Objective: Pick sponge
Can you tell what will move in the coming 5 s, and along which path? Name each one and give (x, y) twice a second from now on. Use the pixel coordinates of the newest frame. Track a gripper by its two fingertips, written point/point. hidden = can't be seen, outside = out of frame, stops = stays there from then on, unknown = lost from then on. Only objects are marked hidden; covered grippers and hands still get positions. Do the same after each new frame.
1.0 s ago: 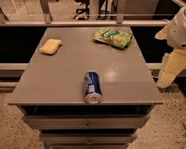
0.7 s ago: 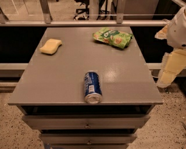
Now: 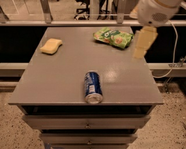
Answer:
robot gripper: (137, 60)/(130, 16) (110, 47)/(104, 5) (100, 41)/(96, 2) (92, 34)/(93, 1) (79, 28)/(85, 2) (68, 27)/(78, 4) (60, 30)/(71, 7) (58, 34)/(69, 12) (51, 44)/(61, 22) (46, 53)/(56, 32) (48, 54)/(57, 34)

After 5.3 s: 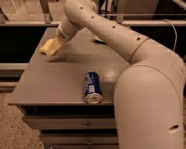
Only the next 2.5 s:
yellow sponge: (51, 46) (51, 46) (51, 46) (50, 46) (48, 44) (48, 36)
robot gripper: (49, 55)/(57, 35) (48, 55)/(57, 37) (47, 56)/(55, 39) (46, 55)/(52, 43) (47, 52)/(49, 44) (47, 44)/(49, 36)

